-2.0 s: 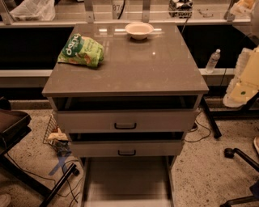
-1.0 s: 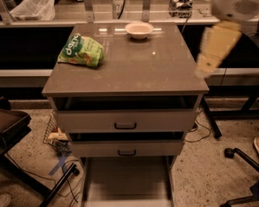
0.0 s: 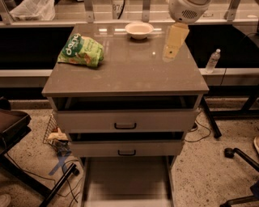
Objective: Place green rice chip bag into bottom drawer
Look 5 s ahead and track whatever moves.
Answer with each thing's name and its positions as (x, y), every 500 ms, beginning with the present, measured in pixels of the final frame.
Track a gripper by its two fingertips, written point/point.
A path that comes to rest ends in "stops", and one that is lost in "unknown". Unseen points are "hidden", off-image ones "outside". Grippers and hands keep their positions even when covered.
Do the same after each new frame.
green rice chip bag: (81, 51) (81, 51) (81, 51) (81, 51) (81, 51) (80, 52) (76, 54) (75, 53) (75, 52) (89, 36) (109, 11)
robot gripper: (168, 60)/(166, 55) (142, 54)/(141, 49) (117, 46)/(117, 41) (98, 49)/(99, 44) (80, 57)/(81, 51) (74, 60)/(76, 53) (73, 60)/(75, 53) (73, 60)/(74, 55) (74, 58)/(75, 54) (87, 41)/(88, 35) (106, 14)/(107, 8)

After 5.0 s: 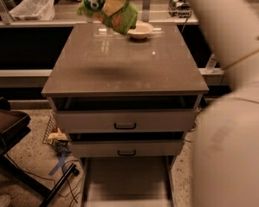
green rice chip bag: (109, 11) (115, 6) (131, 39) (153, 80) (159, 103) (165, 127) (164, 150) (162, 157) (159, 164) (157, 173) (153, 183)
robot gripper: (106, 14)/(107, 8) outside outside (148, 82)/(150, 77) (155, 106)/(157, 100) (161, 129)/(163, 124) (161, 151)/(163, 147) (160, 158)/(161, 154) (156, 165)/(158, 161) (156, 175)/(158, 171) (153, 184)/(154, 181)

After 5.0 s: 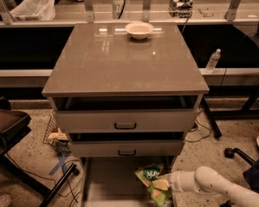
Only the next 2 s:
green rice chip bag: (153, 183) (150, 188) (147, 188) (148, 189) (152, 192)
robot gripper: (153, 184)/(154, 181) (149, 188)/(150, 185) (146, 188)/(148, 184) (145, 189)/(148, 183) (142, 190)/(148, 181)

